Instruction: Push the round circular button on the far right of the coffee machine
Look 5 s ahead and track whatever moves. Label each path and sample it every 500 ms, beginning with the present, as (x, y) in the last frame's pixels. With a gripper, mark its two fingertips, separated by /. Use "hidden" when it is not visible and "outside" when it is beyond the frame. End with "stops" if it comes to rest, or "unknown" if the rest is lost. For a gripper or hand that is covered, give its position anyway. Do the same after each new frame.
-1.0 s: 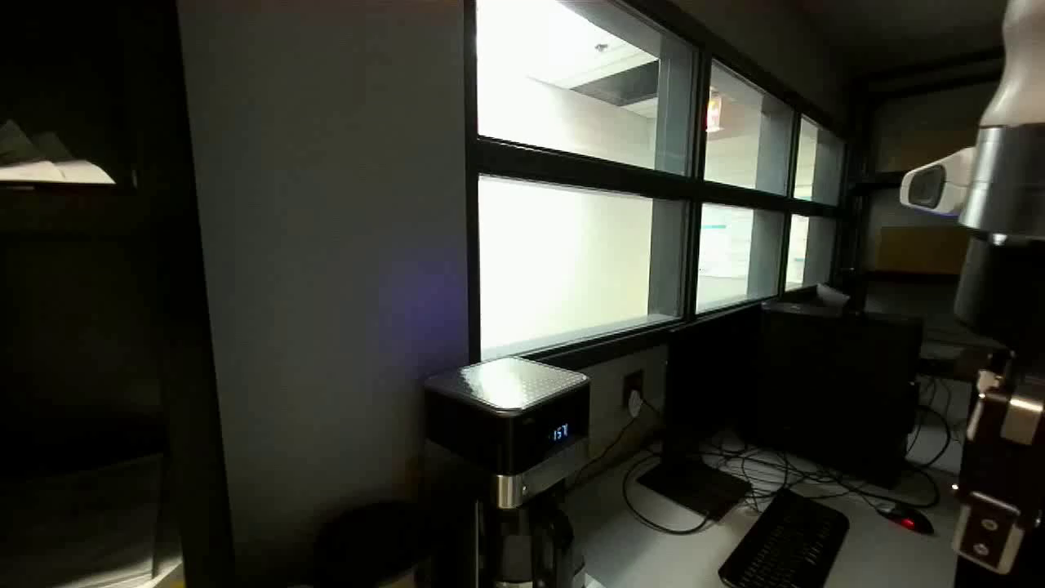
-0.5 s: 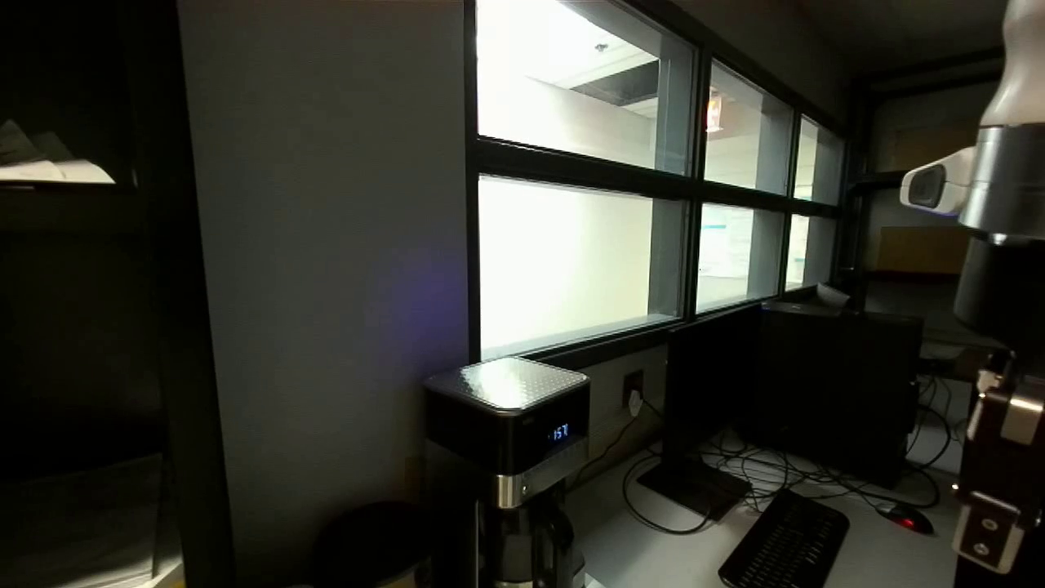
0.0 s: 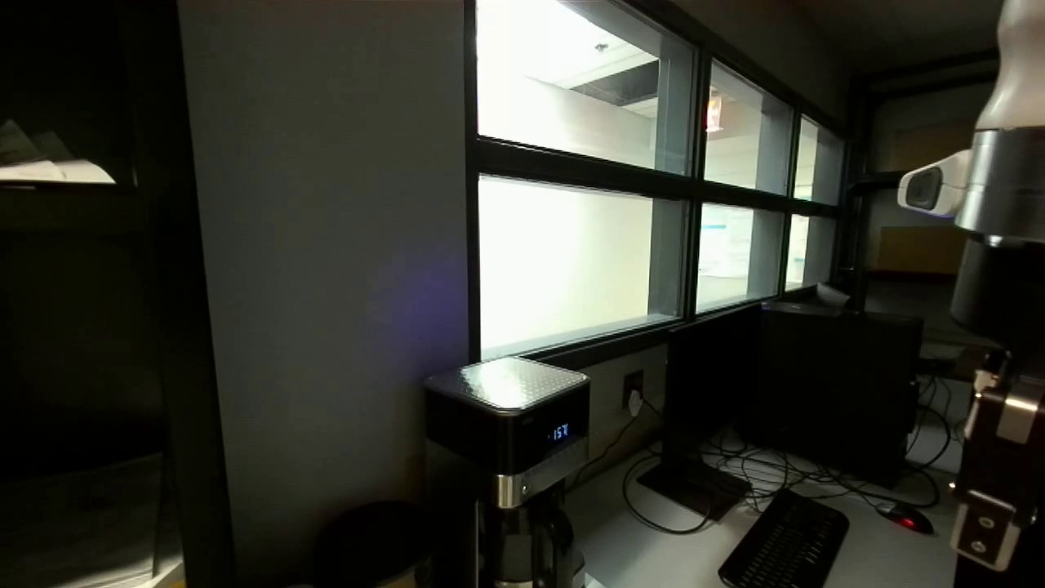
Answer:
gripper: (995, 470)/(959, 542) (896, 462)/(863, 527) (779, 487)/(768, 516) (678, 489)/(677, 490) (619, 483)/(618, 484) (591, 495)/(591, 496) (576, 496)/(576, 497) (562, 498)/(562, 498) (547, 499)/(547, 500) (536, 495)/(536, 496) (537, 495)/(537, 496)

